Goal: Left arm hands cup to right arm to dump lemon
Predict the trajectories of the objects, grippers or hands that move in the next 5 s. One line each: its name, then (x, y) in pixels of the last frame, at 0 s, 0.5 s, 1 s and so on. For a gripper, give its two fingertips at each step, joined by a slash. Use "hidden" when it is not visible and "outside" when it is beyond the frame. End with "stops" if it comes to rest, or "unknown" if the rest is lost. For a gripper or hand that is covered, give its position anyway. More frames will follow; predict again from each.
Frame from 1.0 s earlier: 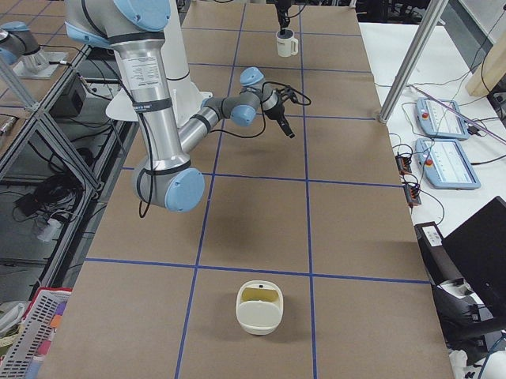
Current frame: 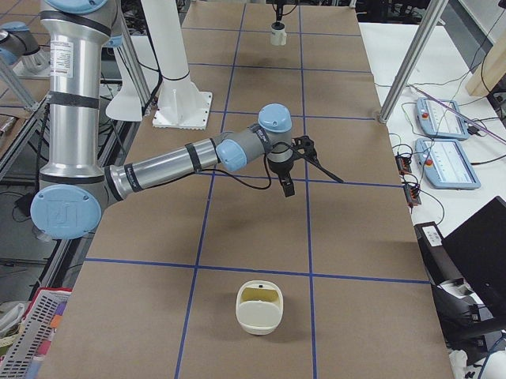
robot's left gripper: (276, 32)/(276, 32) (274, 38)/(274, 38) (271, 38)/(271, 38) (275, 28)/(276, 33) (279, 14)/(279, 20) (279, 12)/(278, 18) (275, 12)/(275, 18) (274, 12)/(274, 18) (273, 11)/(274, 17) (272, 6)/(274, 12) (274, 5)/(276, 11)
robot's right gripper: (281, 175)/(289, 195) (284, 171)/(291, 192) (284, 170)/(291, 191) (284, 171)/(290, 192) (283, 178)/(287, 200) (277, 189)/(281, 212) (272, 194)/(272, 219) (271, 195)/(270, 221) (268, 201)/(266, 227) (268, 215)/(266, 241) (266, 224)/(263, 250)

